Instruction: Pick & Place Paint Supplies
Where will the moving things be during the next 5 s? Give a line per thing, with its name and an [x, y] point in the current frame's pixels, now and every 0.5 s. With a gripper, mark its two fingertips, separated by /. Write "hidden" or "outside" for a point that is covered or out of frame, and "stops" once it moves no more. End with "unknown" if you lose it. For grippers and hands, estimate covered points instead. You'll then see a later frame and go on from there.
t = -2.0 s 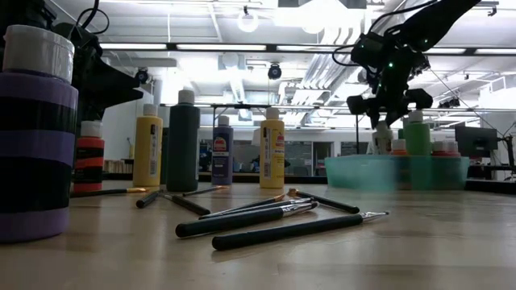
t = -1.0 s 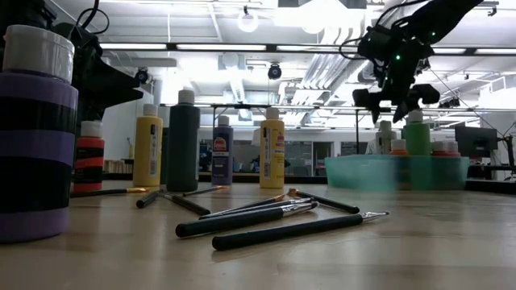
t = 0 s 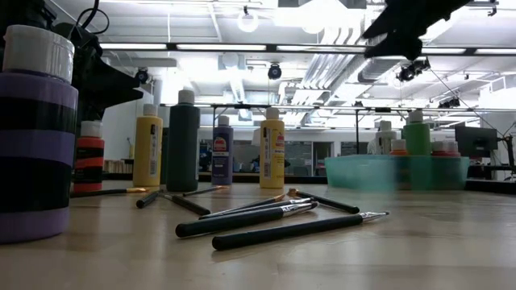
red paint bottle with black stripes: [89, 158] [89, 158] [89, 158] [89, 158] [89, 158] [89, 158] [89, 158] [89, 158] [89, 158] [89, 157] [95, 139]
robot's left gripper: [141, 98]/[138, 88] [141, 98]/[138, 88] [141, 98]/[138, 88] [141, 94]/[138, 85] [122, 66]/[115, 52] [121, 96]/[115, 82] [104, 95]/[97, 82] [98, 122]/[90, 113] [105, 132]/[98, 124] [100, 132]/[95, 127] [101, 121]/[98, 116]
robot's right gripper: [361, 41]/[364, 57] [415, 16]/[399, 44] [422, 25]/[403, 52] [411, 44]/[396, 68] [408, 50]/[395, 73] [409, 51]/[395, 72] [423, 60]/[405, 80] stops

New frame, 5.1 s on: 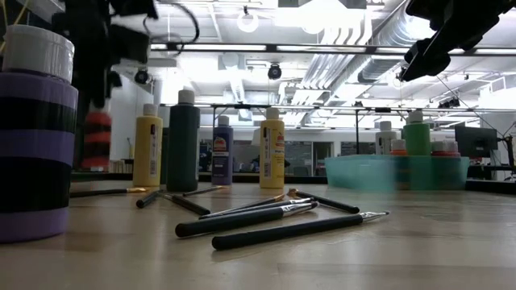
red paint bottle with black stripes: [97, 135] [168, 46] [234, 36] [281, 42] [291, 40] [293, 38] [326, 57] [363, 97] [372, 119] [373, 139] [374, 150]
robot's left gripper: [108, 110]/[105, 104] [166, 30]/[166, 23] [225, 20]/[226, 14] [275, 28]/[278, 21] [279, 26]/[285, 17] [278, 27]/[285, 17] [269, 21]/[276, 12] [263, 23]/[271, 14] [262, 24]/[270, 15] [259, 27]/[267, 18] [257, 28]/[264, 20]
robot's right gripper: [424, 60]/[405, 80] [417, 56]/[402, 78] outside/[339, 13] [291, 19]/[295, 27] [277, 36]/[286, 36] [281, 33]/[285, 33] [319, 51]/[325, 52] [351, 92]/[359, 94] [366, 114]/[375, 116] [365, 133]/[374, 135] [363, 143]/[372, 144]

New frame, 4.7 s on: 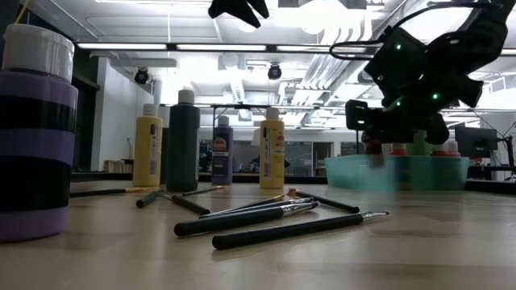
red paint bottle with black stripes: [374, 147] [373, 152] [372, 156] [370, 160] [368, 163] stops
robot's left gripper: [258, 28]/[265, 19] [257, 28]/[264, 20] [257, 28]/[264, 20] [257, 28]/[264, 20] [256, 29]/[263, 21] [255, 30]/[263, 21] [252, 35]/[259, 29] [236, 68]/[242, 62] [172, 54]/[176, 43] [85, 76]/[87, 65] [10, 85]/[13, 72]
robot's right gripper: [363, 139]/[372, 140] [360, 147]/[371, 148] [358, 148]/[372, 150] [357, 150]/[371, 151] [352, 150]/[373, 152] [347, 123]/[366, 127] [355, 57]/[368, 69] [380, 16]/[387, 34] [388, 19]/[395, 35] stops

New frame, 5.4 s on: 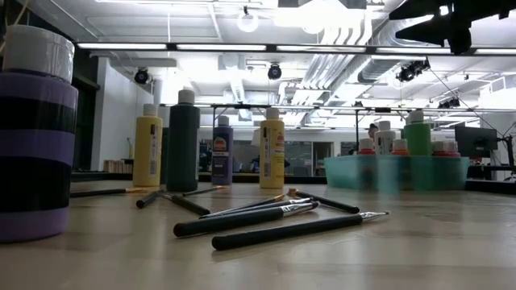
dark blue paint bottle: hidden hidden hidden hidden hidden [66, 177] [68, 177] [74, 177] [79, 178] [79, 178] [93, 152]
robot's left gripper: outside outside outside outside [15, 158]/[7, 165] [7, 154]/[15, 153] [16, 113]/[52, 110] [62, 123]/[98, 119] [72, 153]/[108, 152] [59, 180]/[96, 181] [66, 181]/[80, 181]

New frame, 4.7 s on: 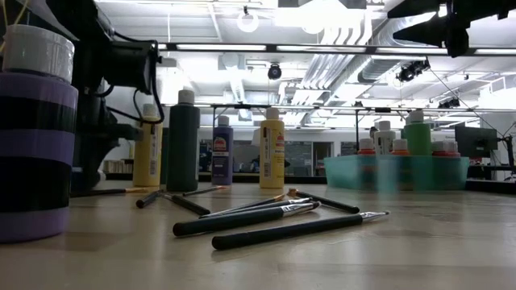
dark blue paint bottle: [81, 178] [101, 135] [131, 86] [175, 35] [196, 9] [202, 2] [203, 2] [204, 2] [228, 18] [261, 40] [294, 62]
robot's left gripper: [57, 182]/[87, 184] [79, 161]/[89, 161] [131, 93]/[136, 88] [185, 38]/[187, 31] [206, 14]/[206, 8] [213, 6]/outside [213, 7]/[212, 1] [213, 7]/[212, 1] [213, 7]/[212, 1] [209, 9]/outside [190, 10]/outside
robot's right gripper: [386, 17]/[392, 35] [386, 16]/[391, 35] [386, 16]/[391, 35] outside/[379, 20] outside outside outside outside outside outside [287, 42]/[295, 44]

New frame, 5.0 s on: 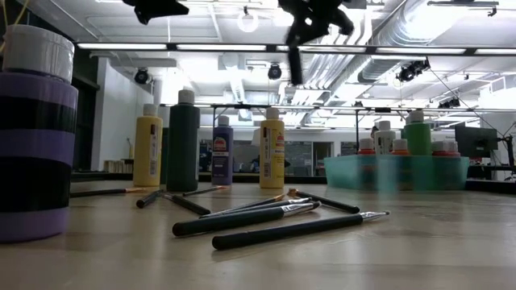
dark blue paint bottle: [294, 62] [333, 95] [355, 124] [361, 136] [360, 141] [366, 140] [373, 139] [380, 142] [386, 157] [388, 164] [388, 164]
robot's left gripper: [190, 10]/outside [183, 25]/[182, 12] [182, 30]/[183, 19] [181, 31]/[183, 20] [180, 32]/[183, 21] [179, 34]/[182, 23] [177, 38]/[180, 27] [177, 38]/[180, 27] [177, 38]/[179, 27] [174, 43]/[176, 33] [174, 43]/[176, 33]
robot's right gripper: [287, 42]/[295, 44] [324, 80]/[333, 81] [348, 110]/[356, 111] [359, 122]/[367, 123] [353, 122]/[361, 123] [352, 96]/[360, 97] [366, 102]/[375, 104] [369, 121]/[379, 122] [379, 136]/[390, 137] [380, 144]/[396, 146] [382, 132]/[404, 135]

